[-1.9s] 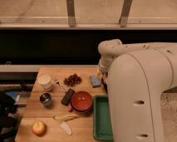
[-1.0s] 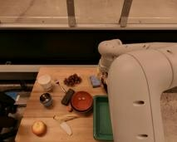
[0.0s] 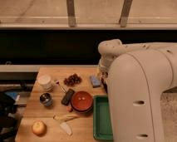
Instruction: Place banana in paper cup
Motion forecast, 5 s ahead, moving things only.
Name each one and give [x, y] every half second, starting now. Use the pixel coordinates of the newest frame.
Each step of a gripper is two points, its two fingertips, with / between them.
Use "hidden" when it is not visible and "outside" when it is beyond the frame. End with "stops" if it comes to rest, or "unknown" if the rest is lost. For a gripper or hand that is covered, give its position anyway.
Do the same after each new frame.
peeled banana: [65, 122] [65, 122] [65, 122] [65, 122] [65, 122] [65, 122] [65, 122] [65, 122] [65, 122] [64, 124] [64, 127]
robot's right gripper: [97, 77]/[111, 76] [97, 77]/[111, 76] [85, 77]/[98, 73] [67, 86]/[80, 78] [67, 87]/[80, 79] [60, 97]/[73, 88] [51, 111]/[64, 101] [50, 112]/[64, 101] [51, 119]/[64, 108] [52, 124]/[66, 114] [55, 126]/[68, 117]

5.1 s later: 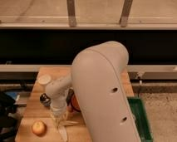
peeled banana: [64, 128] [63, 128] [67, 121] [72, 105] [72, 86] [65, 79] [62, 76] [59, 74] [46, 71] [38, 71] [35, 72]
robot's right gripper: [56, 125]/[66, 118] [61, 121]/[62, 120] [64, 114]/[65, 113] [71, 98]/[72, 97] [74, 79]/[75, 79] [64, 69]/[65, 69] [63, 69]/[64, 69] [61, 68]/[62, 67] [46, 63]/[47, 63] [40, 65]/[42, 65] [37, 67]/[38, 66]

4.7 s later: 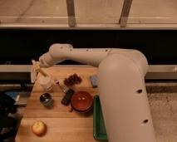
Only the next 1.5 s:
peeled banana: [36, 71] [35, 73] [33, 75] [35, 76]
robot's right gripper: [39, 66]/[40, 65] [36, 68]/[37, 68] [35, 70]/[36, 70] [33, 72]/[41, 69]

